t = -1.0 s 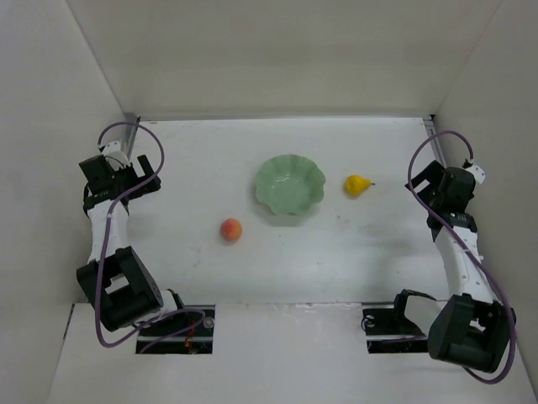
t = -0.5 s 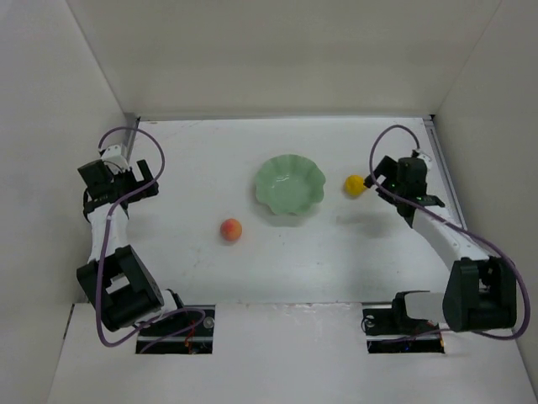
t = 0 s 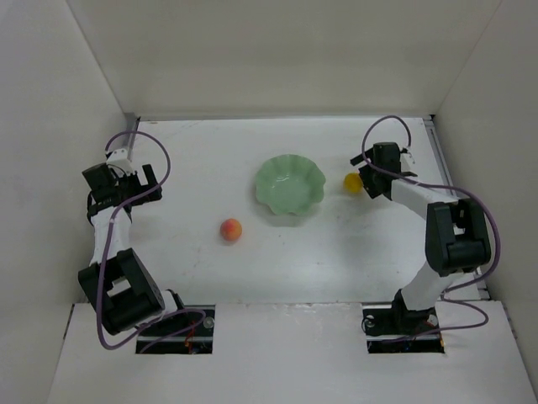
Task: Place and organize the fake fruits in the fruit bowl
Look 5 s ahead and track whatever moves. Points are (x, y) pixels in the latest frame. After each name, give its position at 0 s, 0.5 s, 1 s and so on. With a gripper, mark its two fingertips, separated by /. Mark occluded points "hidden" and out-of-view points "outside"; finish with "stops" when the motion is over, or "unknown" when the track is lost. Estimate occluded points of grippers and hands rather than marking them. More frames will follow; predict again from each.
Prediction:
yellow pear: (356, 183) (352, 176) (341, 170) (303, 158) (288, 179) (282, 185) stops
red-orange peach: (231, 230) (231, 230) (231, 230) (231, 230) (231, 230) (230, 232) (226, 242) (224, 245) hidden hidden (301, 191)
robot's left gripper: (131, 193)/(160, 188) (129, 192)/(158, 187) (128, 192)/(157, 187) (133, 190)/(163, 189) (215, 181)/(236, 200) (235, 221)/(249, 241) (224, 227)/(239, 248) (217, 236)/(230, 256) (225, 219)/(235, 232) (286, 171)/(295, 185) (293, 160)/(309, 183)
robot's right gripper: (353, 163)/(365, 185) (347, 162)/(357, 185) (346, 167)/(352, 181) (290, 150)/(305, 155) (276, 166)/(301, 170) (295, 159)/(321, 163) (299, 161)/(326, 165) (300, 163)/(327, 166) (307, 168)/(334, 172) (373, 150)/(397, 165) (389, 157)/(414, 174)

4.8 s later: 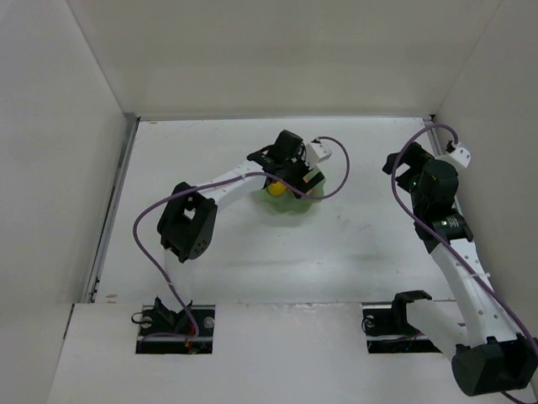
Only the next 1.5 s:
red-orange peach: (303, 187) (296, 197) stops
robot's left gripper: (294, 167)/(309, 190) (231, 129)/(257, 147) (127, 191)/(158, 185) (124, 192)/(153, 181)
robot's right gripper: (391, 155)/(415, 172) (386, 159)/(410, 176) (395, 187)/(415, 205) (400, 190)/(419, 209)

